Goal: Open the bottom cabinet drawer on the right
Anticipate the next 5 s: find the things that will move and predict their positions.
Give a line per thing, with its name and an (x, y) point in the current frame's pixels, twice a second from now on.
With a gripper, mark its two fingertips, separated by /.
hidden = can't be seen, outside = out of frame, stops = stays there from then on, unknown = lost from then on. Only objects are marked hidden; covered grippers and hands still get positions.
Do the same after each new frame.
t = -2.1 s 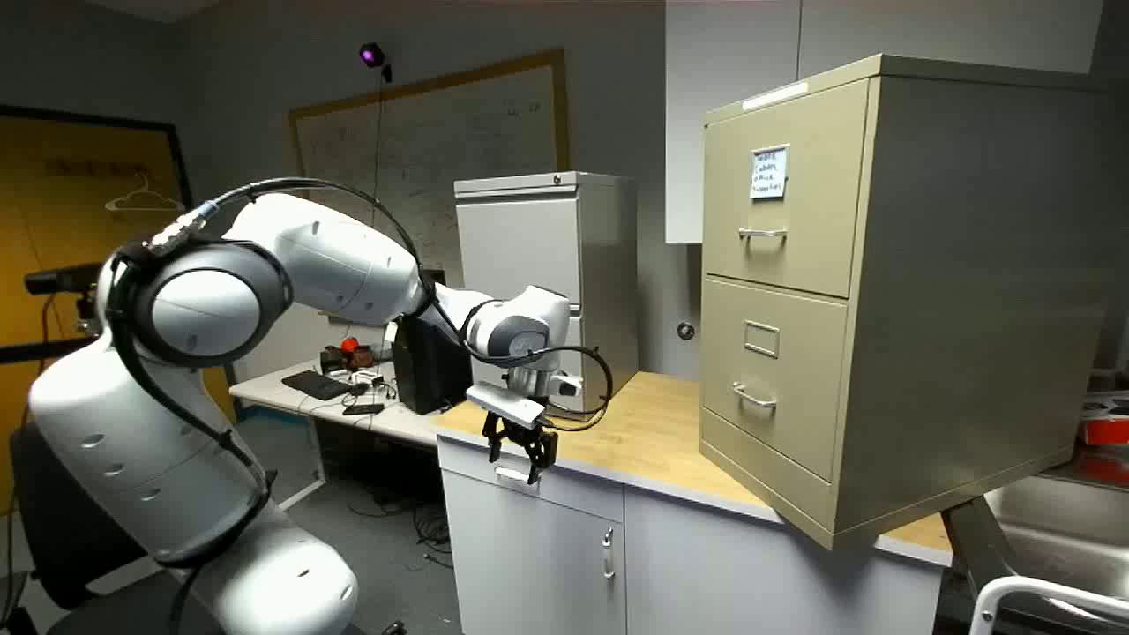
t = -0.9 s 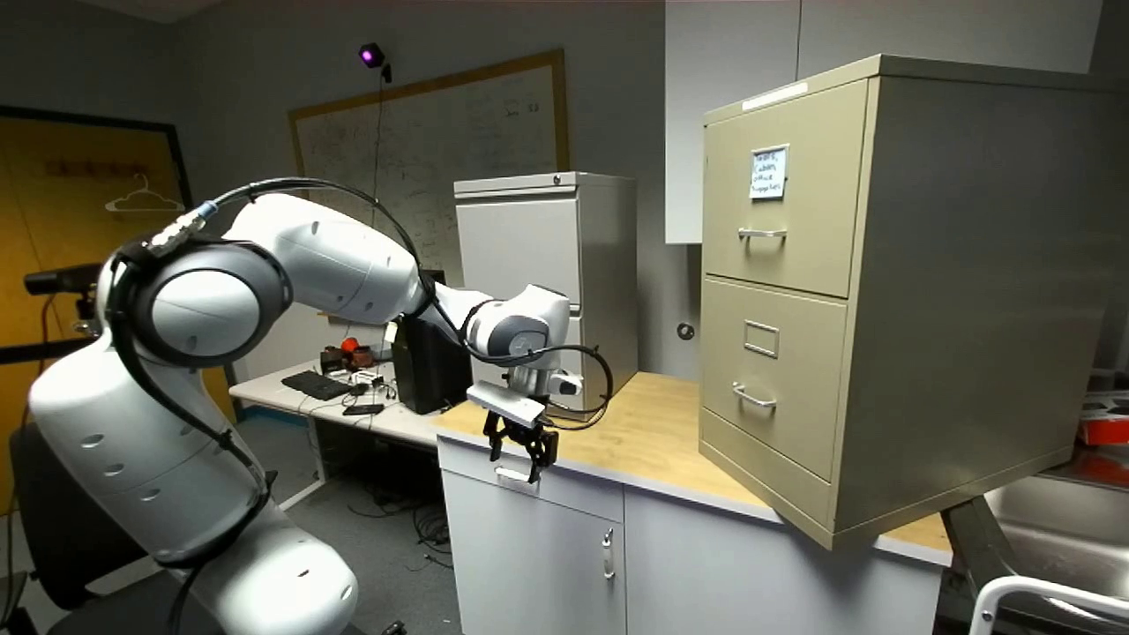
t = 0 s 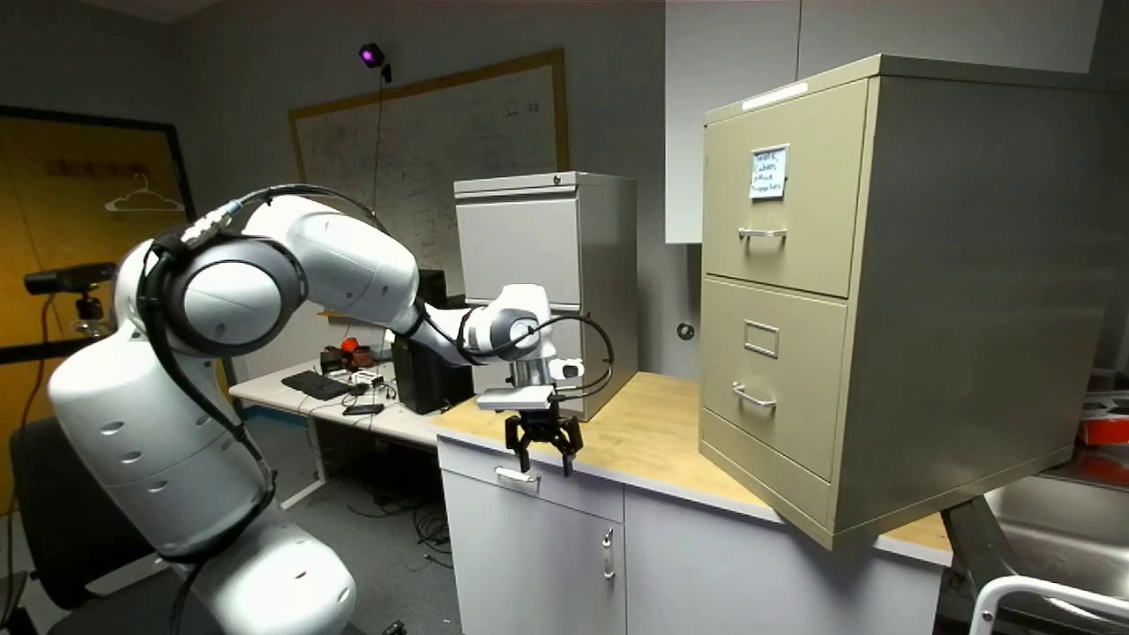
gripper: (568, 475)/(528, 471) (603, 435)/(564, 448) (632, 396)/(594, 415) (660, 373)/(622, 396) (688, 370)/(652, 395) (713, 379)/(678, 406) (729, 380)/(696, 409) (747, 381)/(713, 410) (754, 389)/(720, 417) (755, 398)/(719, 423) (755, 404)/(722, 423)

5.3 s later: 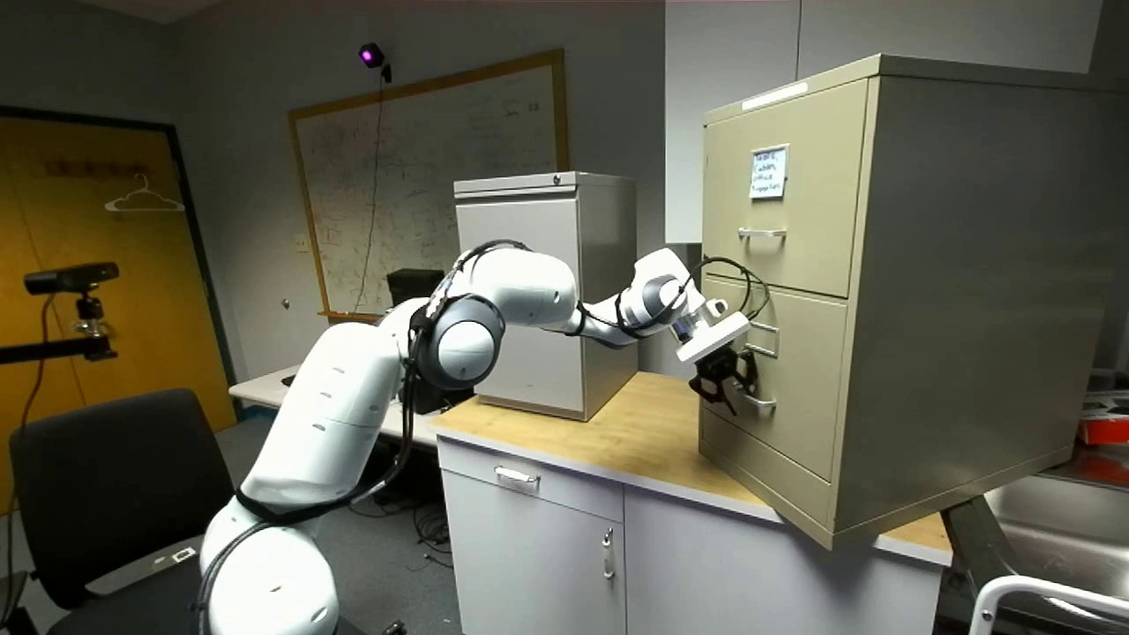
beige filing cabinet drawer: (771, 374) (771, 374) (771, 374) (770, 374) (769, 374) (765, 377) (761, 380) (755, 384) (747, 388) (736, 393) (725, 399)
gripper: (756, 404)/(736, 415) (755, 404)/(746, 409) (754, 404)/(746, 409) (753, 404)/(745, 409) (751, 404)/(744, 408) (747, 404)/(741, 409) (735, 407)/(730, 411) (719, 411)/(714, 415) (703, 415)/(698, 419) (683, 419)/(678, 423) (654, 426)/(649, 430)

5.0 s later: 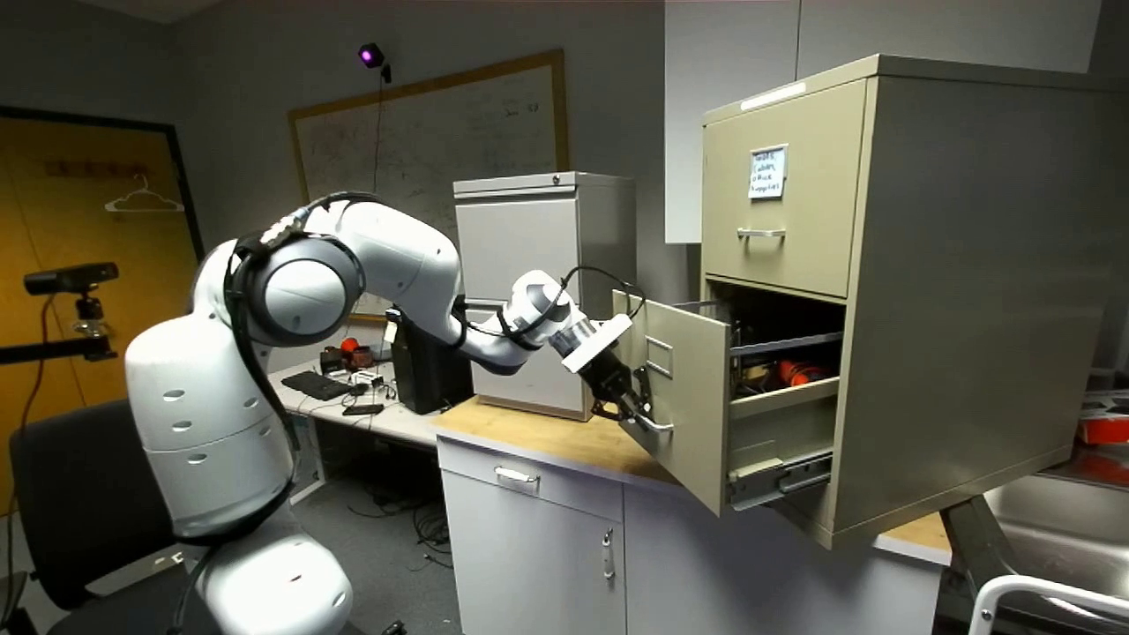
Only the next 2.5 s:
beige filing cabinet drawer: (725, 399) (704, 408) (686, 416) stops
gripper: (654, 426)/(649, 430) (613, 436)/(603, 445) (573, 444)/(536, 471) (570, 444)/(528, 475) stops

